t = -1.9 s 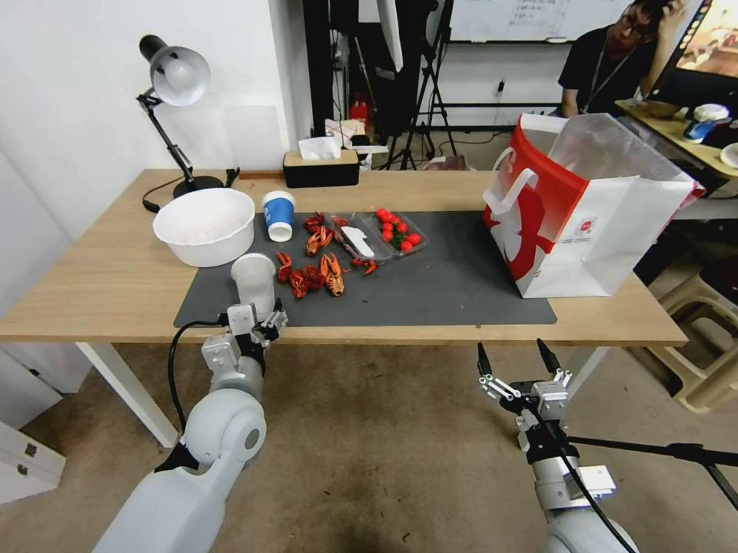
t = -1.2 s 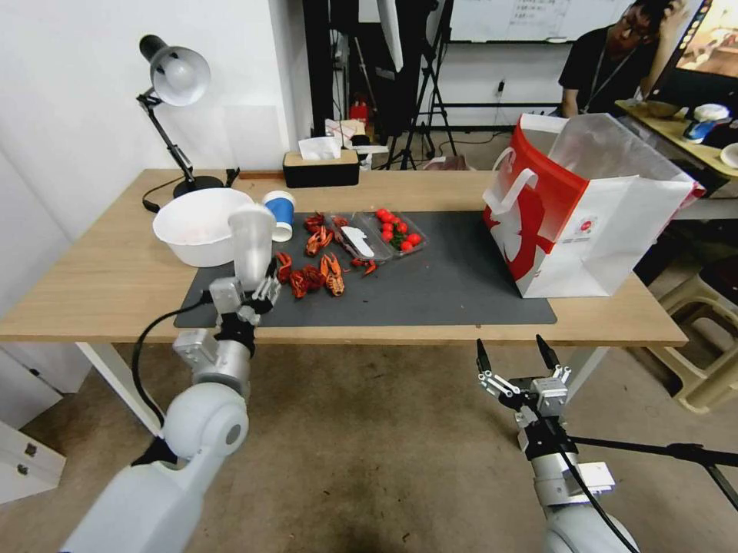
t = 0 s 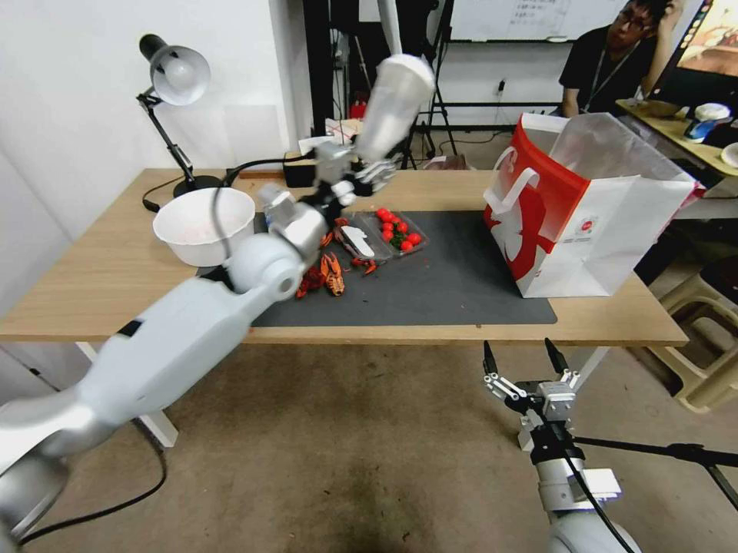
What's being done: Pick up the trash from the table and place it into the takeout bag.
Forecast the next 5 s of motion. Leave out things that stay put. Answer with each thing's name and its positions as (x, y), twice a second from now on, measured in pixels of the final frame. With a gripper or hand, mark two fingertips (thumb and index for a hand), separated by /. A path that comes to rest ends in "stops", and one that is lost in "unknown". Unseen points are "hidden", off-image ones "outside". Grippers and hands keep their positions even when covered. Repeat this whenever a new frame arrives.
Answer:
translucent plastic cup: (392, 108) (488, 102) (575, 97) (614, 99) (602, 104) hidden hidden hidden hidden hidden hidden
human hand: (664, 14)/(666, 1) (662, 15)/(665, 2) (660, 17)/(662, 4) (656, 20)/(659, 7) (656, 19)/(659, 6) (655, 17)/(657, 6) stops
robot's left gripper: (368, 132)/(395, 142) (496, 110)/(525, 122) (553, 117)/(581, 134) (587, 119)/(613, 139) (565, 113)/(603, 143) (567, 100)/(614, 137) (401, 101)/(453, 113) (349, 149)/(400, 157) (276, 211)/(326, 213) (233, 260)/(286, 258) (232, 299)/(286, 295)
robot's right gripper: (542, 339)/(484, 343) (554, 347)/(494, 349) (560, 351)/(500, 352) (565, 356)/(504, 357) (565, 356)/(505, 357) (563, 354)/(504, 355) (558, 351)/(498, 353) (553, 350)/(493, 352) (547, 348)/(488, 350) (542, 343)/(484, 346) (542, 344)/(483, 348)

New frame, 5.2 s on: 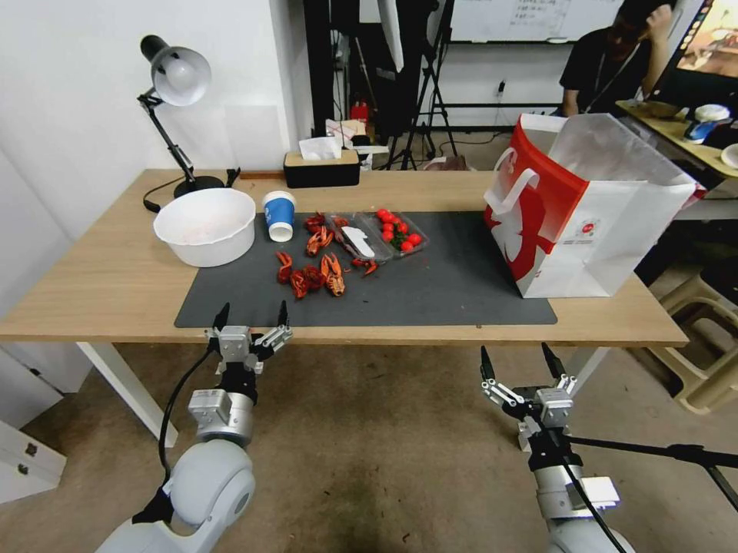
blue paper cup: (279, 215) (279, 215) (279, 215) (279, 215) (279, 215) (279, 215) (279, 215) (279, 215) (279, 215) (287, 200) (352, 125)
human hand: (647, 21)/(654, 13) (622, 37)/(627, 26) (613, 36)/(601, 36) (615, 32)/(599, 38) (608, 34)/(594, 45) (611, 32)/(598, 42) (608, 35)/(597, 45) (607, 38)/(598, 45) (595, 48)/(580, 55) (597, 46)/(581, 54) (587, 54)/(575, 64)
robot's left gripper: (231, 305)/(285, 303) (229, 310)/(283, 308) (240, 287)/(291, 285) (259, 241)/(305, 242) (273, 221)/(317, 220) (271, 219)/(313, 220) (267, 224)/(308, 223) (266, 227)/(306, 225) (263, 226)/(294, 222) (268, 228)/(287, 226) (320, 148)/(342, 147)

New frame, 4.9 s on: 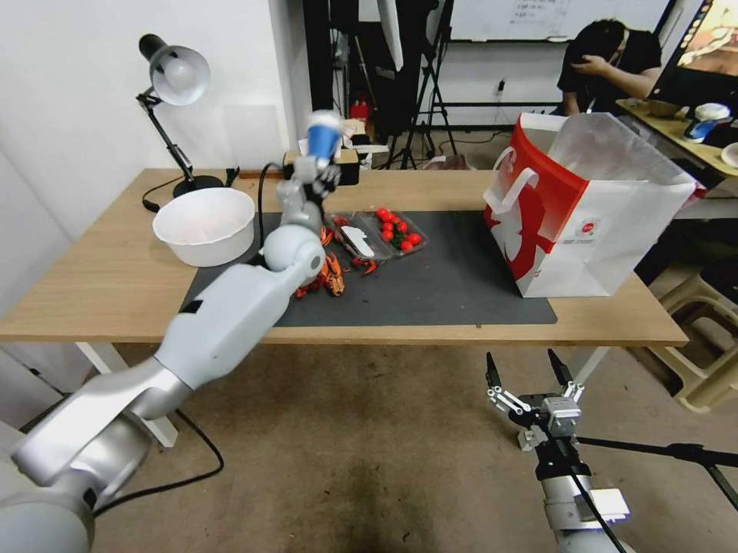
blue paper cup: (323, 141) (468, 65) (562, 96) (618, 115) hidden hidden hidden hidden hidden hidden hidden
human hand: (585, 56)/(571, 67) (595, 44)/(593, 53) (588, 54)/(578, 63) (583, 61)/(574, 70) (584, 63)/(584, 73) (584, 67)/(582, 76) (581, 70)/(578, 77) (576, 72)/(574, 79) stops
robot's left gripper: (305, 167)/(326, 164) (444, 85)/(472, 90) (554, 105)/(580, 121) (582, 122)/(609, 150) (550, 104)/(597, 144) (442, 108)/(496, 127) (348, 154)/(400, 165) (272, 203)/(324, 208) (221, 282)/(276, 285) (212, 329)/(268, 328) (216, 348)/(271, 346)
robot's right gripper: (547, 351)/(488, 355) (548, 349)/(489, 354) (552, 352)/(492, 355) (556, 353)/(496, 355) (556, 352)/(496, 355) (554, 351)/(494, 354) (551, 346)/(491, 350) (543, 344)/(484, 348) (538, 339)/(480, 345) (544, 336)/(486, 340) (535, 334)/(478, 336)

